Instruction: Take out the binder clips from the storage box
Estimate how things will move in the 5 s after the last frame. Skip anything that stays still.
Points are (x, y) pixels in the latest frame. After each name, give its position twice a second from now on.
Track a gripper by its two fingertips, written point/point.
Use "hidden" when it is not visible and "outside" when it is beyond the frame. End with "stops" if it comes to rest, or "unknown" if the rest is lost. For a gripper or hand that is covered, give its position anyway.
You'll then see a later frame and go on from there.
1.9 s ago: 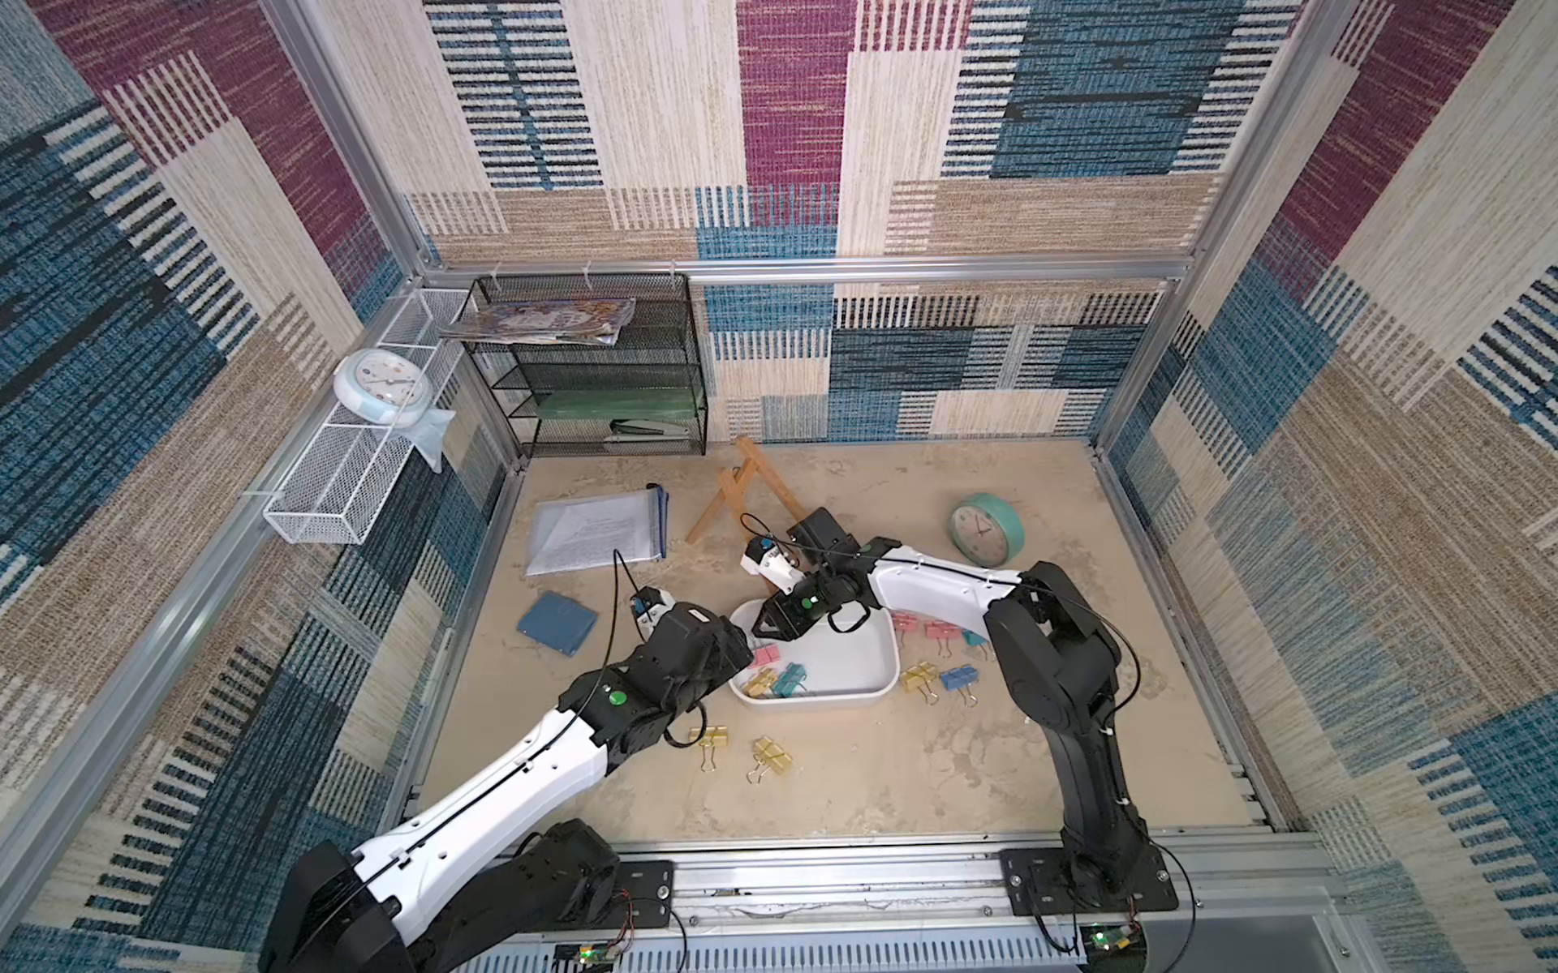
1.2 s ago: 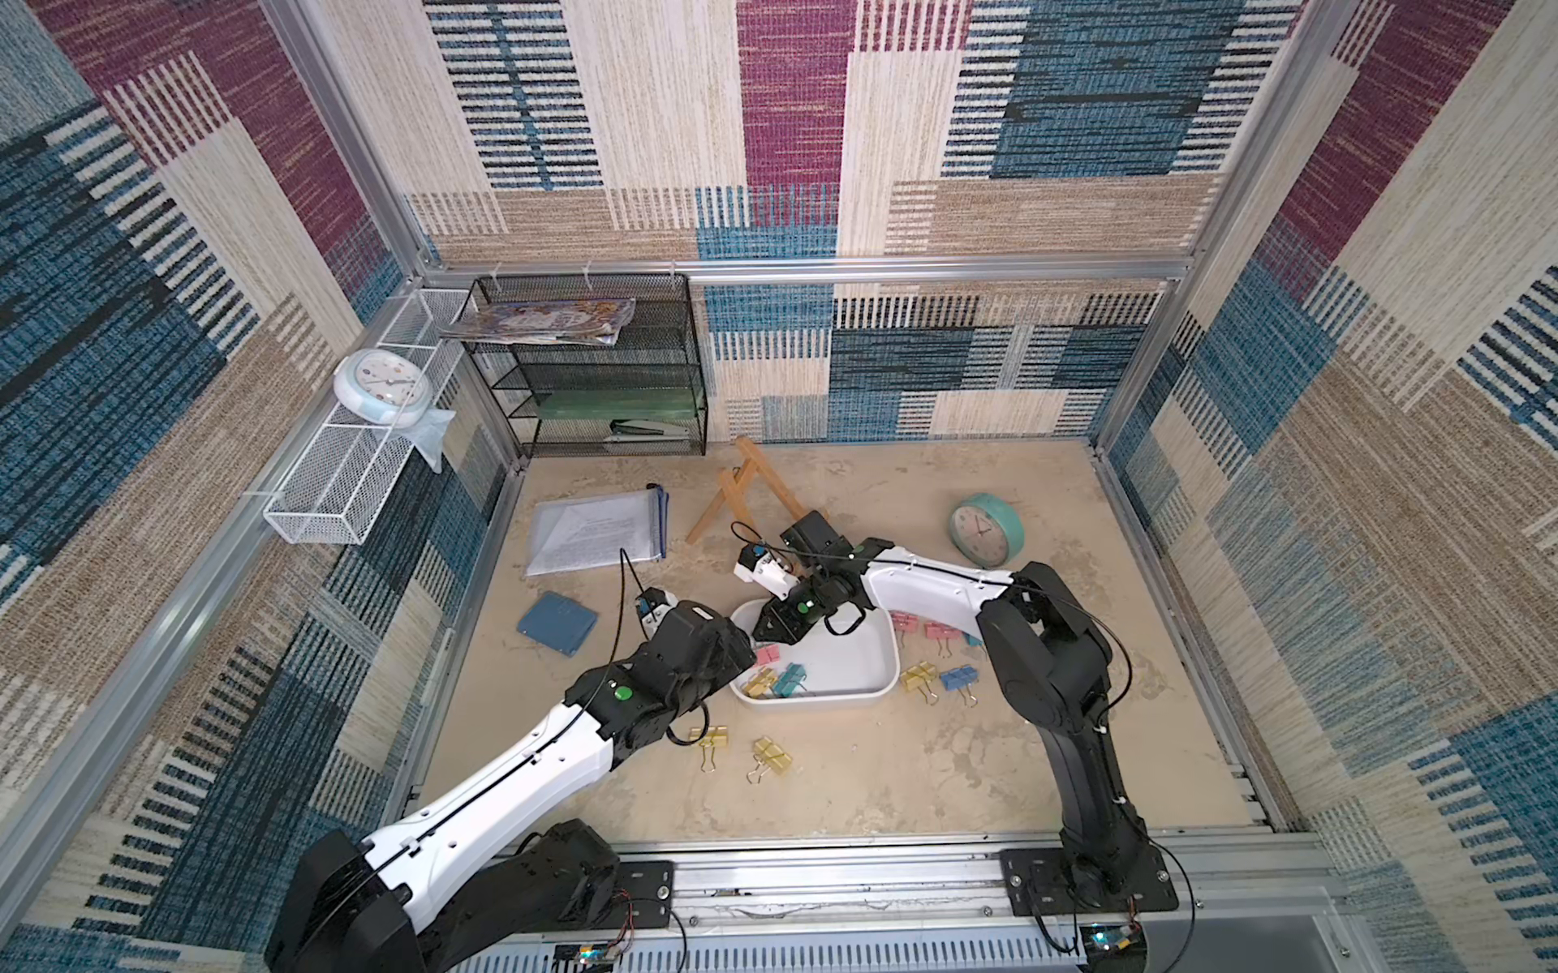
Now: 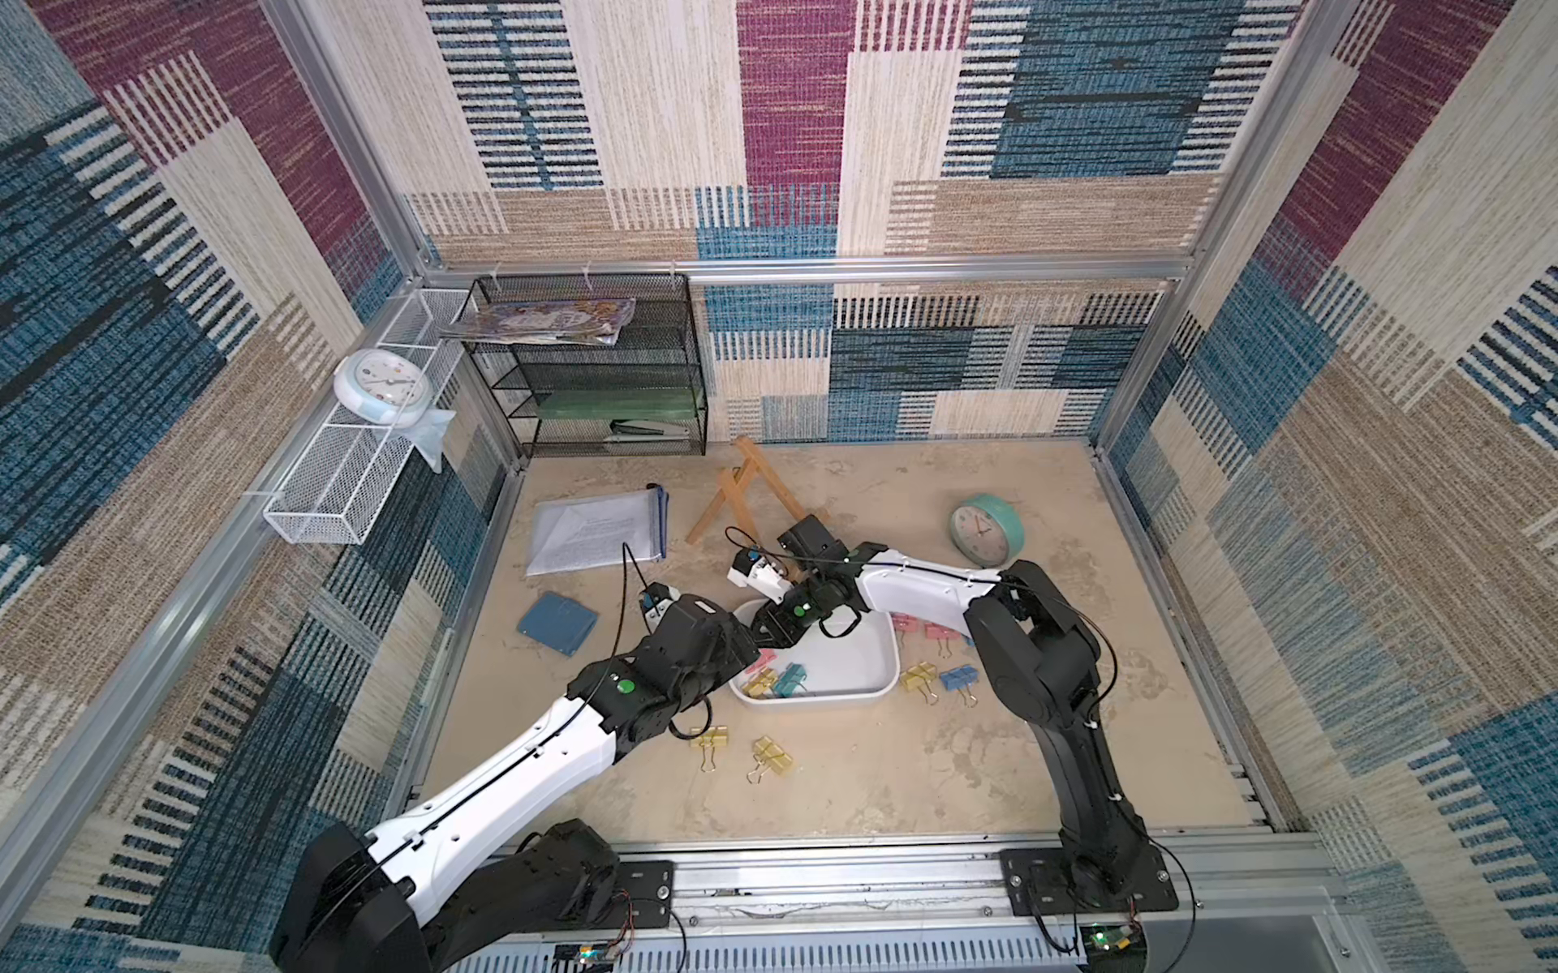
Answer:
pink binder clip: (764, 657) (762, 657) (793, 620) (893, 590) (953, 588) (954, 594) (954, 594) (954, 594) hidden hidden hidden
robot's left gripper: (704, 667)/(749, 633) (703, 667)/(749, 633) (708, 665)/(754, 632) (792, 629)/(844, 607) (875, 648)/(931, 639) (871, 652)/(927, 644) (851, 656)/(907, 649) (812, 660)/(854, 659) (795, 674)/(822, 678) (793, 679)/(815, 683) (798, 678)/(801, 679)
robot's right gripper: (745, 645)/(752, 637) (745, 645)/(747, 642) (762, 624)/(763, 623) (905, 556)/(907, 556) (979, 575)/(982, 576) (961, 574)/(963, 575) (959, 582)/(969, 587) (941, 565)/(959, 568) (897, 593)/(911, 591) stops

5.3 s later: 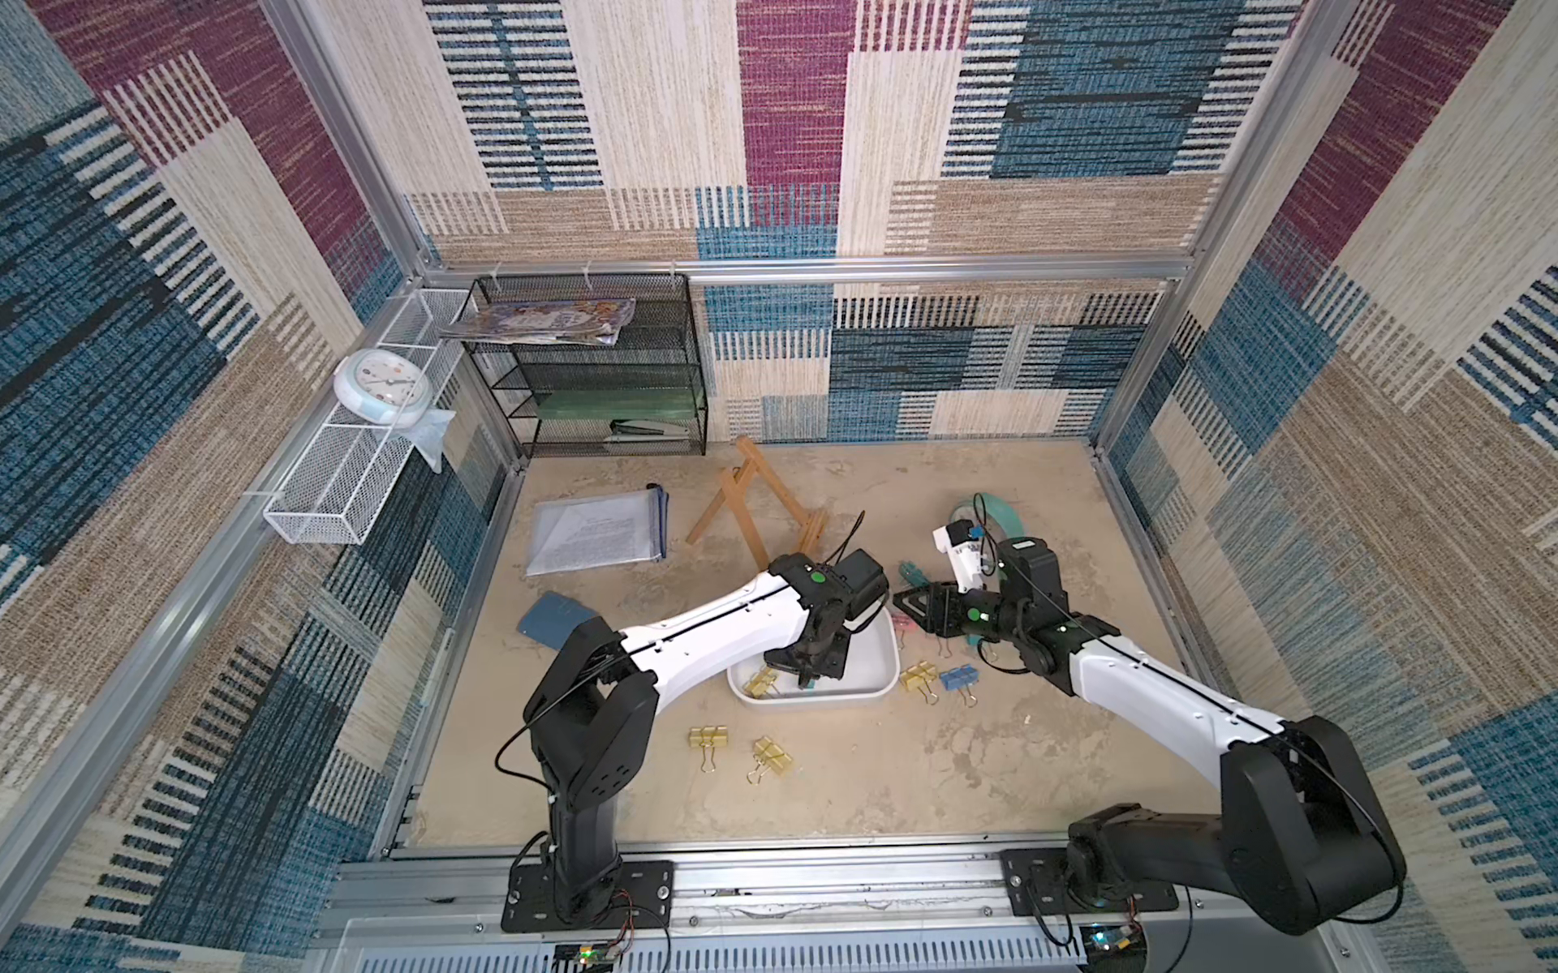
teal binder clip: (806, 676) hidden (682, 625) (680, 626) (679, 628) hidden hidden hidden hidden hidden hidden
robot's left gripper: (805, 666)/(808, 667) (766, 620)/(769, 621) (682, 620)/(685, 619) (684, 613)/(686, 613) (681, 620)/(688, 622) (678, 617)/(693, 619) (746, 652)/(779, 657) (771, 672)/(802, 681) (758, 676)/(781, 684) (764, 683)/(773, 687) (770, 665)/(773, 665)
robot's right gripper: (894, 598)/(908, 597) (863, 601)/(879, 595) (832, 611)/(853, 597) (827, 613)/(858, 593) (828, 615)/(860, 595) (827, 617)/(860, 598) (825, 622)/(860, 609) stops

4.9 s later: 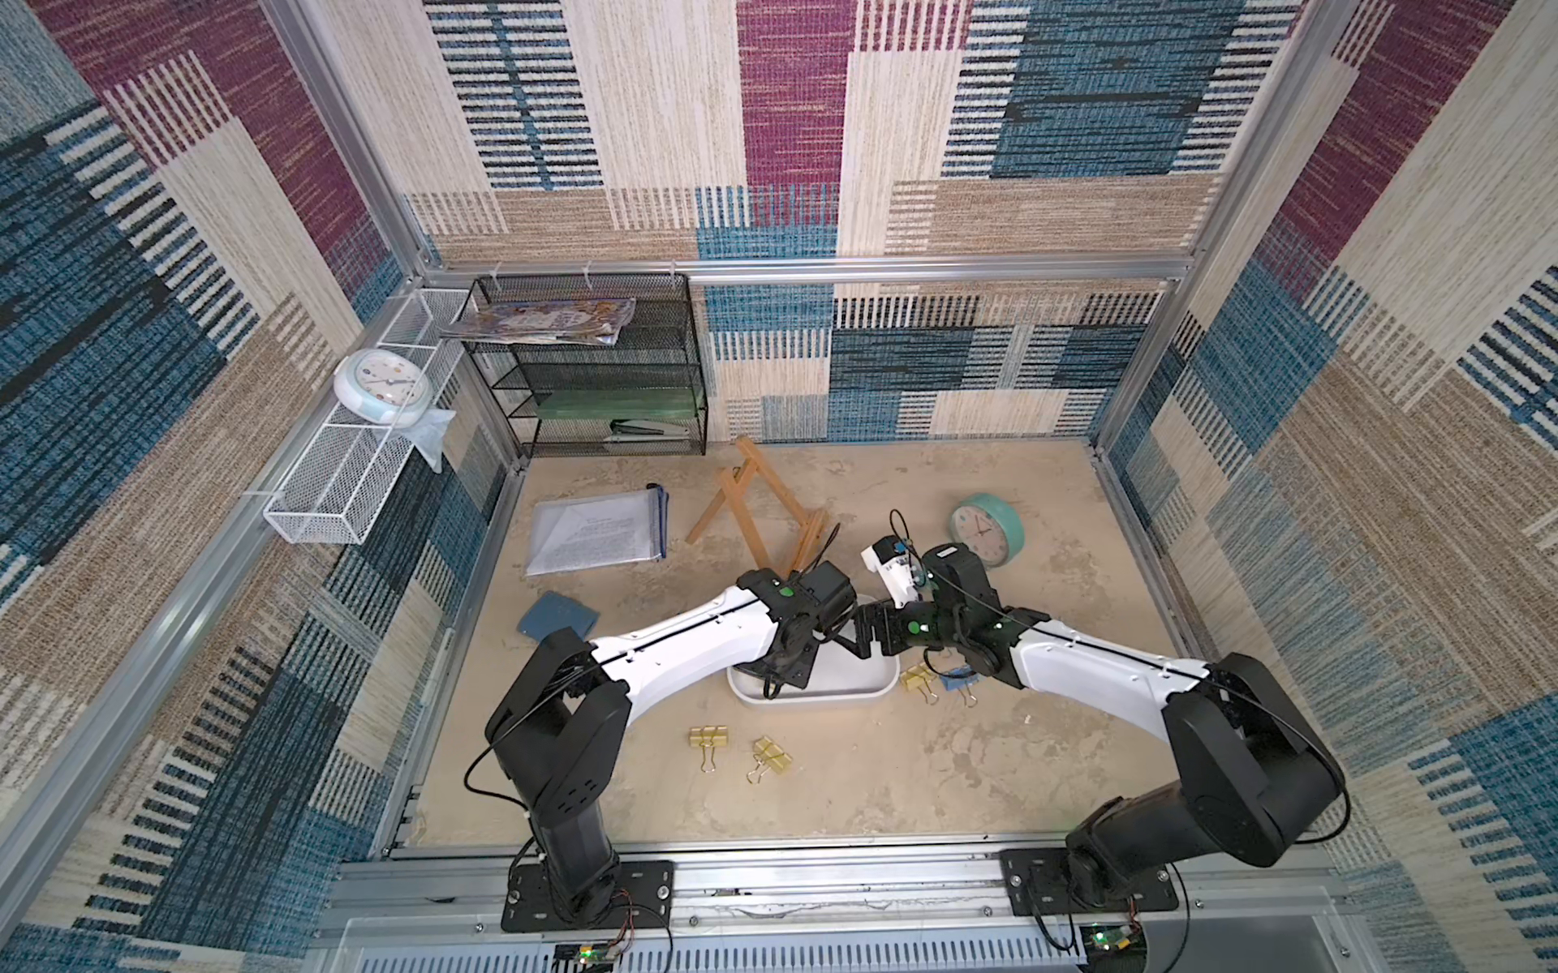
robot's left gripper: (770, 668)/(773, 669) (752, 645)/(755, 645) (672, 683)/(676, 682) (643, 717)/(646, 716) (656, 725)/(659, 724) (647, 715)/(668, 711) (663, 678)/(685, 673) (674, 675)/(695, 671) (684, 668)/(707, 661) (667, 662)/(704, 649) (613, 638)/(664, 614)
robot's right gripper: (824, 629)/(861, 617) (827, 621)/(865, 604) (810, 620)/(850, 595) (803, 618)/(842, 592) (806, 618)/(848, 594) (860, 603)/(915, 594) (879, 628)/(902, 627) (880, 623)/(883, 623) (893, 616)/(897, 615) (878, 612)/(882, 612) (873, 601)/(896, 600)

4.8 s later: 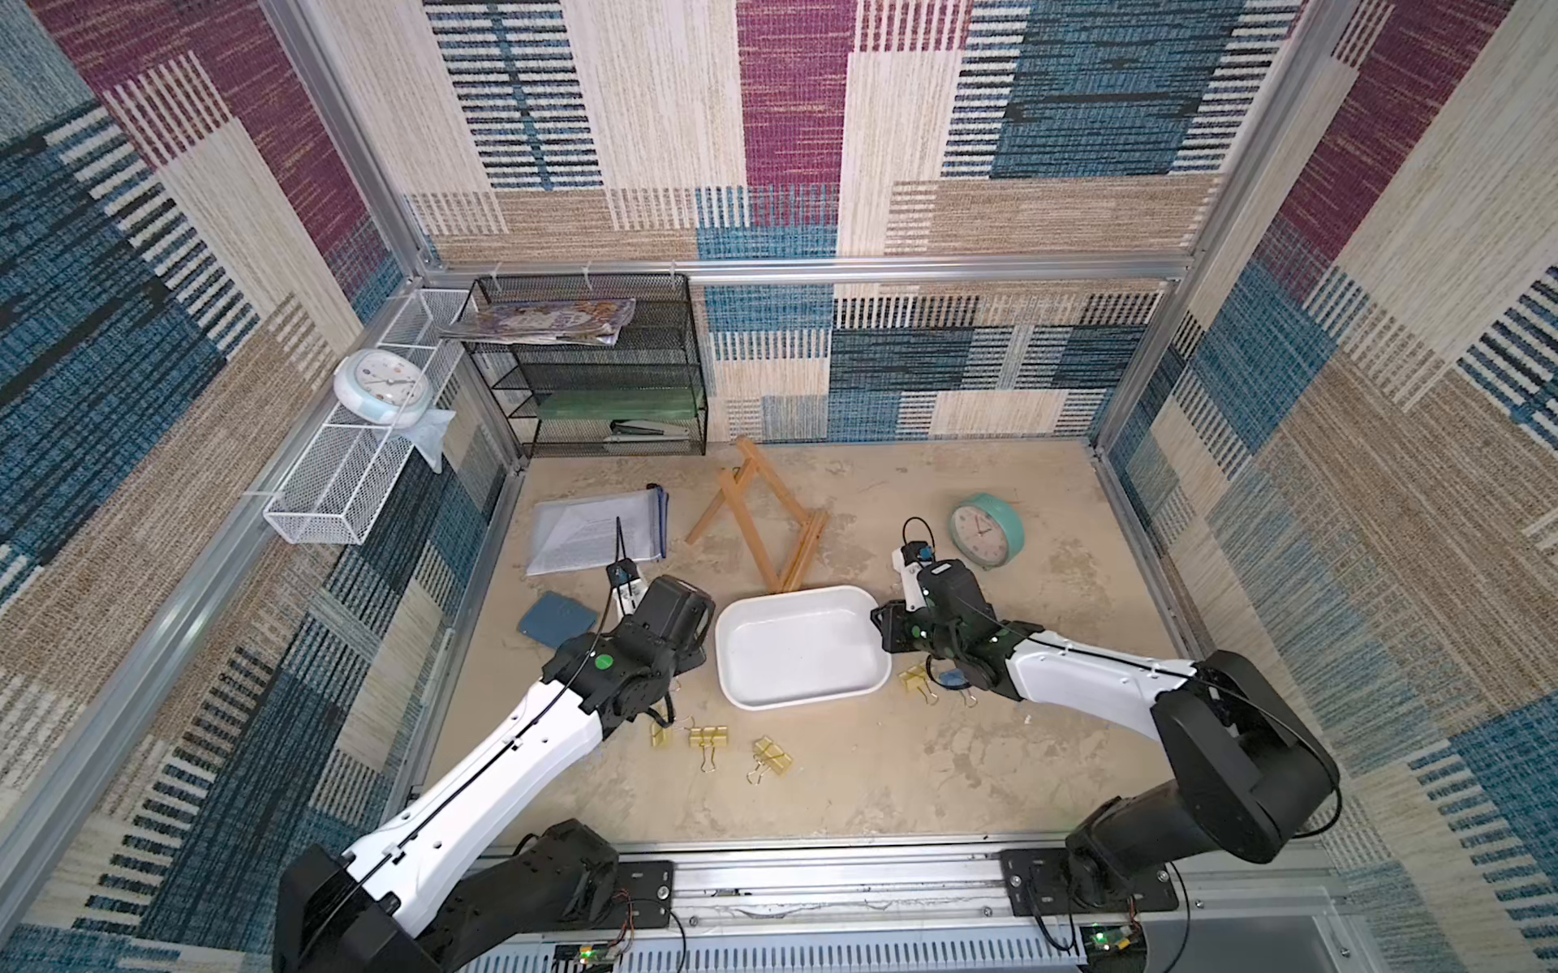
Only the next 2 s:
robot's left gripper: (644, 648)/(685, 630) (564, 617)/(631, 588) (562, 614)/(625, 601) (557, 591)/(618, 575) (569, 597)/(629, 584)
robot's right gripper: (871, 615)/(878, 615) (944, 554)/(1004, 556) (1044, 585)/(1108, 602) (1020, 570)/(1085, 576) (1019, 569)/(1084, 575)

